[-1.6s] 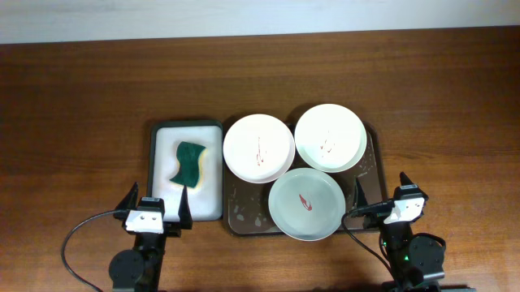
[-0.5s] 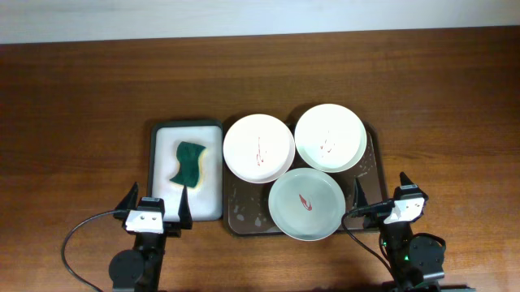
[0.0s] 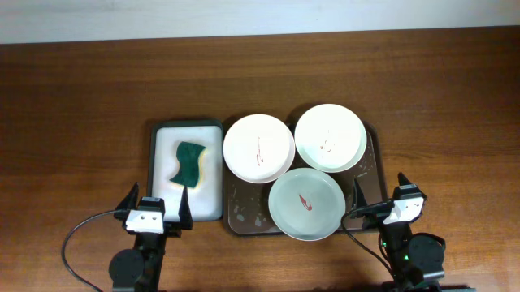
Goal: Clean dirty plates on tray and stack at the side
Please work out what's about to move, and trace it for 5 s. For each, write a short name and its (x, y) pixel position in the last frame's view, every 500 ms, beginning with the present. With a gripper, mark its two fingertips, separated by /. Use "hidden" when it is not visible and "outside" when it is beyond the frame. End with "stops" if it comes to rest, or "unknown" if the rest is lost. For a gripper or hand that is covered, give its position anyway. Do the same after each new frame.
green and yellow sponge: (188, 164) (188, 164) (188, 164) (191, 167) (197, 170) (191, 172) (195, 172) (217, 170) (283, 176) (303, 197) (309, 198)
robot's left gripper: (139, 185)/(183, 188) (138, 179)/(182, 183) (146, 161)/(189, 165) (171, 155)/(202, 158) (197, 166)/(197, 166) (190, 169)/(190, 169) (194, 169)/(194, 169) (217, 159)/(217, 159) (286, 172)/(286, 172) (307, 188)/(307, 188) (316, 195)/(316, 195)
robot's right gripper: (355, 181)/(397, 175) (354, 186)/(395, 183) (348, 178)/(389, 177) (344, 178)/(385, 178) (345, 181)/(385, 181) (344, 192)/(359, 192) (341, 197)/(342, 197) stops

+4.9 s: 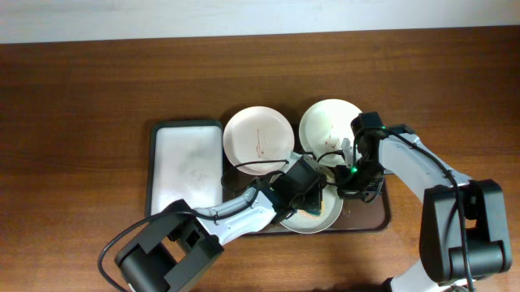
green and yellow sponge: (311, 199) (302, 196) (293, 194) (284, 191) (254, 184) (224, 176) (193, 169) stops
pale blue plate: (305, 196) (304, 195) (303, 195) (302, 194) (304, 188) (305, 181) (306, 175) (302, 164) (299, 155) (315, 146) (385, 126)
robot's left gripper: (316, 193)/(316, 193) (298, 183)/(298, 183) (318, 203)/(318, 203) (284, 186)/(284, 186) (206, 159)/(206, 159) (191, 165)/(191, 165) stops
robot's right gripper: (341, 198)/(341, 198) (338, 197)/(339, 197) (338, 198)/(339, 198) (336, 199)/(341, 199) (331, 198)/(339, 198) (335, 181)/(335, 181) (341, 169)/(341, 169) (328, 157)/(329, 156) (332, 146)/(332, 146) (335, 143)/(335, 143) (438, 143)/(438, 143)

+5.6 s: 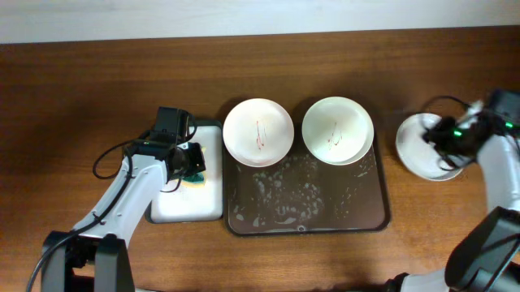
green and yellow sponge: (193, 169) (193, 169) (193, 169) (193, 169) (217, 167) (241, 165) (274, 175) (274, 181) (273, 183) (253, 175) (214, 162)
pale pink plate: (258, 132) (258, 132) (258, 132) (258, 132) (265, 155) (272, 177) (272, 177) (271, 178) (271, 178) (270, 176) (270, 174)
robot's left gripper: (190, 163)/(190, 163) (190, 163)/(190, 163) (190, 163)/(190, 163) (190, 163)/(190, 163) (191, 163)/(191, 163) (240, 161)/(240, 161) (279, 173)/(279, 173) (257, 173)/(257, 173) (279, 182)/(279, 182) (252, 175)/(252, 175) (207, 157)/(207, 157)
robot's right gripper: (417, 133)/(432, 147) (302, 124)/(323, 119) (279, 116)/(295, 110) (281, 118)/(290, 115) (299, 151)/(300, 151) (303, 170)/(303, 170) stops

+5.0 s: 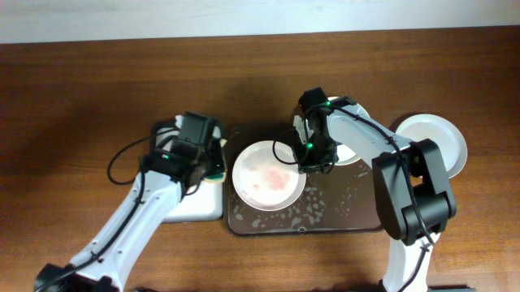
green and yellow sponge: (215, 162) (195, 166) (192, 168) (190, 175) (188, 179) (185, 175) (186, 170) (186, 170) (184, 173) (184, 177) (183, 178)
pale pink plate: (269, 175) (280, 162) (291, 146) (295, 140) (294, 140) (294, 140) (294, 140) (294, 140) (294, 140) (294, 140) (299, 129)
robot's left gripper: (210, 157)/(210, 157) (193, 163)/(193, 163) (174, 163)/(199, 157) (182, 160)/(189, 159) (183, 176)/(186, 176) (166, 161)/(201, 155) (173, 152)/(199, 147) (167, 153)/(201, 147) (164, 178)/(197, 173) (183, 180)/(183, 180) (162, 162)/(200, 156)
robot's right gripper: (300, 172)/(304, 172) (310, 155)/(311, 155) (323, 125)/(323, 125) (323, 122)/(323, 122) (320, 122)/(320, 122) (320, 122)/(320, 122) (319, 122)/(320, 122) (320, 122)/(320, 122) (320, 123)/(320, 123) (320, 123)/(320, 123) (327, 112)/(327, 112)

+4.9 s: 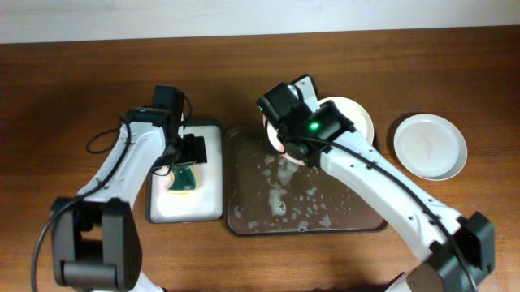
green and yellow sponge: (183, 178) (183, 178) (183, 178) (183, 178) (183, 178) (183, 178) (183, 178) (184, 175) (187, 169) stops
pale pink plate: (298, 132) (302, 109) (359, 95) (442, 127) (433, 147) stops
pale green plate: (338, 131) (338, 131) (338, 131) (338, 131) (338, 131) (338, 131) (327, 139) (314, 147) (300, 155) (292, 159) (292, 159)
robot's left gripper: (163, 164)/(200, 159) (162, 162)/(201, 155) (163, 162)/(201, 155) (163, 162)/(201, 155) (163, 162)/(201, 155) (163, 162)/(201, 155) (163, 162)/(201, 155) (164, 162)/(201, 156) (184, 170)/(189, 169) (172, 169)/(201, 164) (183, 162)/(189, 161)
robot's right gripper: (327, 116)/(327, 116) (334, 102)/(334, 102) (398, 104)/(398, 104) (473, 151)/(473, 151) (391, 119)/(401, 123) (367, 121)/(379, 122) (364, 131)/(364, 131) (327, 160)/(327, 160) stops

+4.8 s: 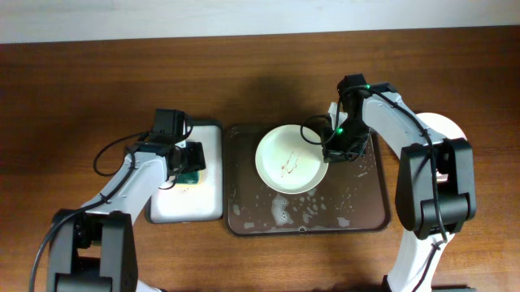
green and yellow sponge: (189, 169) (191, 168) (187, 125) (191, 109) (208, 133) (244, 156) (273, 171) (265, 171) (252, 165) (214, 168) (196, 171)
pale green plate: (292, 159) (292, 159) (292, 159) (289, 161) (281, 167) (277, 171) (276, 172) (275, 172) (275, 172) (275, 171) (301, 156)
robot's left gripper: (172, 161)/(199, 157) (190, 162)/(190, 162) (185, 118)/(185, 118) (174, 100)/(174, 100) (179, 127)/(179, 127) (258, 148)/(258, 148) (281, 170)/(281, 170) (262, 162)/(262, 162) (257, 165)/(257, 165) (204, 158)/(204, 158) (184, 163)/(207, 159)
robot's right gripper: (325, 161)/(326, 161) (325, 161)/(326, 161) (325, 161)/(326, 161) (325, 161)/(326, 161) (317, 167)/(317, 167) (311, 170)/(311, 170) (311, 171)/(311, 171) (311, 171)/(311, 171) (311, 171)/(311, 171) (306, 170)/(313, 170) (329, 150)/(330, 150)

